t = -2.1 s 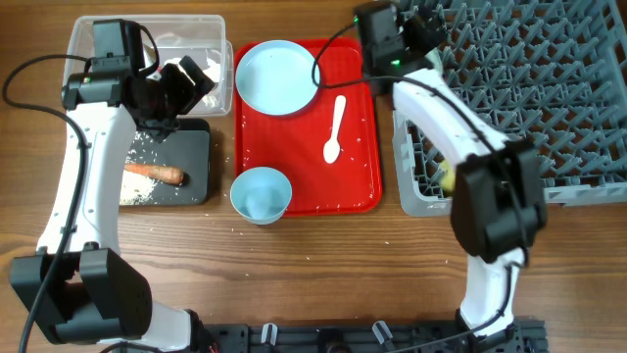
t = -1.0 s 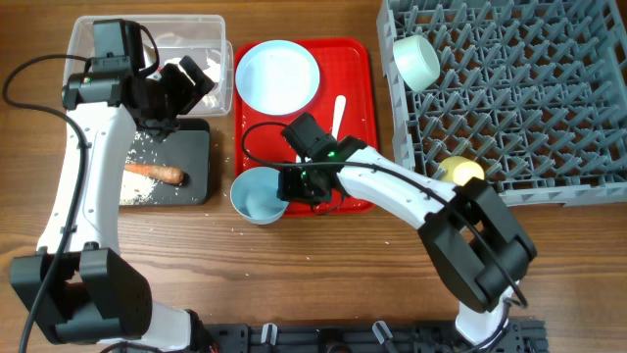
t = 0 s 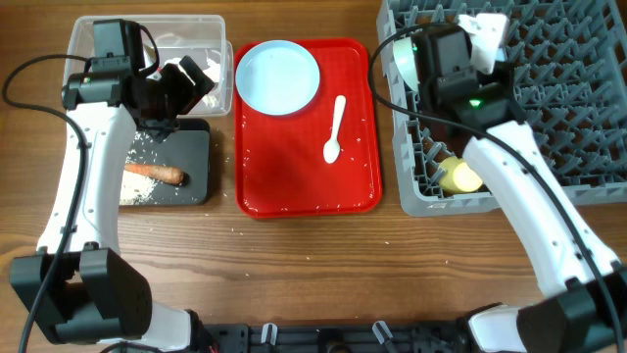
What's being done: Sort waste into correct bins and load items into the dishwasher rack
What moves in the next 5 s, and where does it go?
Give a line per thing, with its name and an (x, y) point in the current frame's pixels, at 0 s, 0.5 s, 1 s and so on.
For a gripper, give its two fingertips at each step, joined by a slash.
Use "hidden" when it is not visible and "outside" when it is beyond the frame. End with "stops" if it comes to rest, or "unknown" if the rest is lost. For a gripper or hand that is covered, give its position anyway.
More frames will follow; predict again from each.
light blue bowl: (483, 61) (477, 73) (463, 96) (447, 114) (431, 132) stops
light blue plate: (277, 77) (277, 77) (277, 77) (277, 77) (277, 77) (277, 85) (277, 94) hidden hidden hidden (475, 40)
robot's right gripper: (502, 65)/(502, 65) (476, 73)/(476, 73) (471, 85)/(471, 85) (399, 130)/(419, 91) (288, 41)/(337, 19) (300, 87)/(324, 91) (318, 102)/(319, 102) (364, 50)/(364, 50) outside outside (457, 20)/outside

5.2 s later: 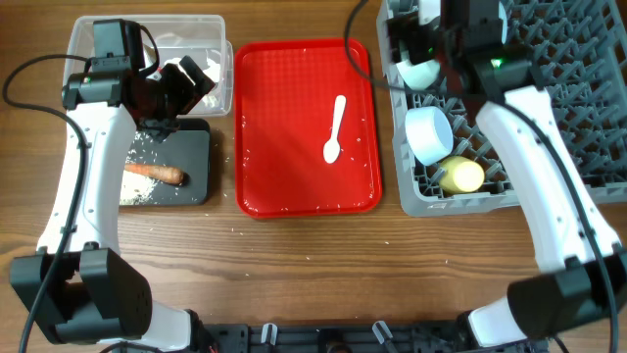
white plastic spoon: (334, 130) (334, 130) (334, 130) (336, 133) (363, 125) (471, 81) (486, 99) (478, 111) stops
robot's right gripper: (384, 29)/(439, 9) (318, 126)/(353, 134) (325, 135)/(345, 141) (333, 143)/(338, 145) (333, 145)/(334, 145) (491, 81)/(493, 82) (485, 99)/(488, 103) (462, 102)/(488, 124) (502, 157)/(574, 161) (490, 155)/(567, 139) (422, 187)/(475, 168)

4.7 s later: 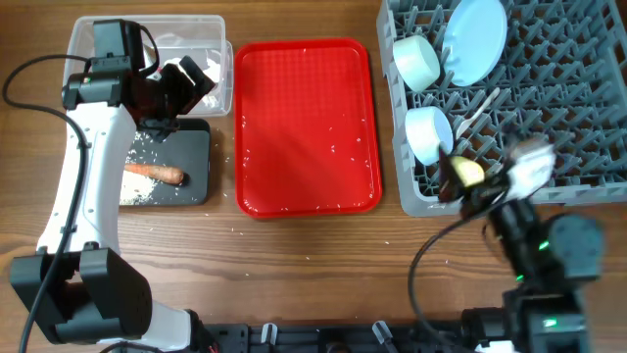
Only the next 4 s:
robot's left gripper: (180, 118)/(213, 84) (180, 118)/(213, 84) (180, 118)/(213, 84) (176, 123)/(210, 88) (169, 94)/(223, 100) (180, 181)/(231, 189) (171, 186)/(223, 190) stops
robot's right gripper: (440, 146)/(501, 125) (418, 193)/(469, 173) stops

